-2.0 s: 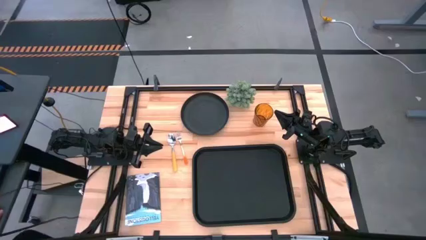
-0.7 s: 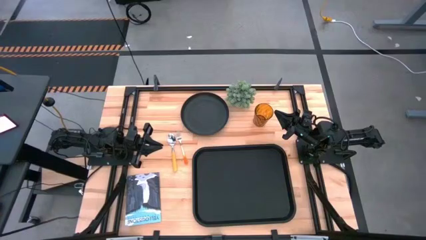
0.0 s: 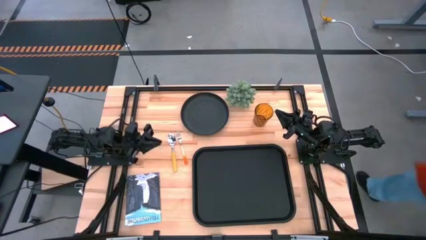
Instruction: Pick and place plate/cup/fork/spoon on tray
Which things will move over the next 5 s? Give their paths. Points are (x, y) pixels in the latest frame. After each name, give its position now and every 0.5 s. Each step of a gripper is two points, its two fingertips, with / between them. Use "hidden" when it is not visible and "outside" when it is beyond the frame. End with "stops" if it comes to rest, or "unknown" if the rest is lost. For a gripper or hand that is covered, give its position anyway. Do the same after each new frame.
amber plastic cup: (263, 115) (263, 115) (263, 115) (263, 115) (263, 115) (263, 115) (263, 115) (263, 115) (259, 117) (254, 120) (254, 120)
robot's left gripper: (162, 142)/(161, 143) (164, 124)/(164, 125) (170, 118)/(170, 119) (186, 114)/(187, 115) (212, 117)/(212, 118) (235, 119)/(236, 120) (243, 115)/(245, 118) (247, 114)/(249, 117) (245, 122)/(245, 127) (243, 122)/(244, 129) (245, 111)/(248, 117)
robot's right gripper: (276, 111)/(276, 110) (275, 111)/(276, 110) (272, 110)/(272, 109) (262, 115)/(263, 114) (267, 111)/(268, 110) (277, 107)/(277, 107) (275, 104)/(275, 104) (274, 103)/(275, 103) (266, 111)/(266, 111) (261, 117)/(262, 117) (267, 109)/(268, 109)

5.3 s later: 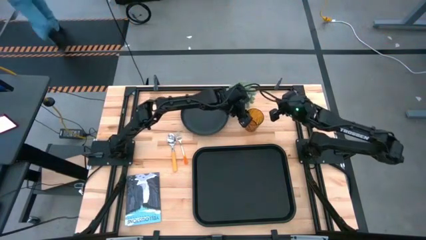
amber plastic cup: (254, 120) (254, 120) (255, 120) (255, 120) (252, 121) (251, 122) (251, 123) (257, 137) (266, 155) (267, 156) (263, 158)
robot's left gripper: (246, 112)/(250, 116) (242, 110)/(246, 114) (245, 110)/(249, 114) (245, 112)/(249, 116) (245, 113)/(249, 117) (244, 115)/(245, 116) (245, 113)/(245, 113) (253, 130)/(253, 130) (262, 144)/(262, 144) (262, 151)/(262, 151) (259, 149)/(259, 149)

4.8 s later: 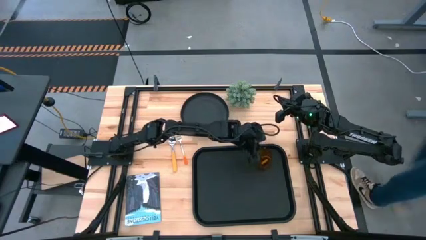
amber plastic cup: (264, 158) (261, 158) (264, 158) (267, 156) (267, 155) (268, 155) (271, 155) (275, 154) stops
robot's left gripper: (261, 148)/(261, 149) (258, 148)/(258, 148) (261, 146)/(262, 148) (264, 145)/(265, 150) (250, 158)/(250, 163) (257, 159)/(257, 163) (262, 155)/(262, 159) (262, 153)/(262, 157) (247, 143)/(247, 144) (241, 119)/(241, 119) (226, 119)/(226, 119)
robot's right gripper: (278, 98)/(278, 98) (278, 98)/(278, 98) (278, 98)/(278, 98) (278, 98)/(278, 98) (278, 99)/(278, 98) (278, 98)/(278, 98) (278, 98)/(278, 98) (278, 99)/(278, 99) (274, 97)/(274, 97) (268, 97)/(268, 97) (260, 98)/(260, 98)

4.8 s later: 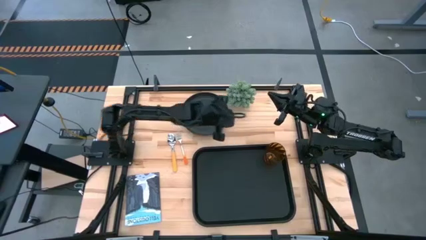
round black plate: (205, 113) (205, 113) (205, 113) (205, 113) (205, 113) (205, 113) (205, 113) (204, 113) (203, 115) (202, 121) (208, 125)
robot's left gripper: (235, 118)/(235, 118) (213, 124)/(213, 124) (198, 123)/(198, 123) (186, 117)/(186, 117) (187, 114)/(189, 116) (179, 109)/(183, 111) (180, 105)/(185, 107) (180, 110)/(184, 112) (182, 111)/(184, 112) (185, 108)/(185, 108) (194, 110)/(194, 110)
robot's right gripper: (268, 93)/(268, 93) (248, 100)/(248, 100) (229, 104)/(230, 104) (216, 106)/(216, 105) (223, 111)/(223, 110) (229, 117)/(229, 116) (227, 127)/(227, 126) (227, 129)/(227, 128) (226, 128)/(226, 128) (226, 128)/(226, 128) (232, 127)/(232, 127)

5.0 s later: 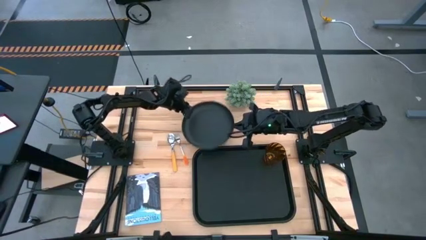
round black plate: (208, 125) (219, 148) (230, 170) (238, 182) (244, 189) (246, 189) (247, 190) (248, 190) (248, 190) (252, 190) (257, 189)
robot's left gripper: (194, 110)/(194, 110) (207, 128)/(207, 128) (222, 148)/(223, 148) (233, 156)/(233, 156) (237, 161)/(237, 161) (241, 161)/(242, 163) (233, 162)/(234, 167) (218, 179)/(218, 184) (216, 192)/(216, 197) (224, 189)/(225, 194) (230, 188)/(230, 193)
robot's right gripper: (232, 127)/(232, 127) (245, 121)/(245, 121) (250, 118)/(250, 118) (250, 119)/(250, 118) (250, 119)/(250, 119) stops

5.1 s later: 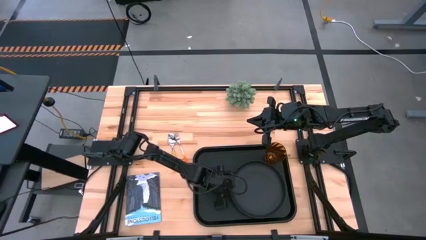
robot's left gripper: (229, 188)/(230, 193) (218, 177)/(219, 182) (201, 165)/(202, 170) (194, 148)/(195, 153) (178, 137)/(180, 141) (176, 141)/(177, 142) (179, 140)/(183, 141) (180, 142)/(185, 142) (179, 146)/(184, 146) stops
robot's right gripper: (248, 121)/(248, 121) (248, 122)/(248, 122) (247, 123)/(247, 123) (246, 119)/(246, 119) (245, 120)/(245, 119) (242, 120)/(242, 120) (235, 122)/(235, 122) (236, 127)/(236, 127) (234, 130)/(234, 129) stops

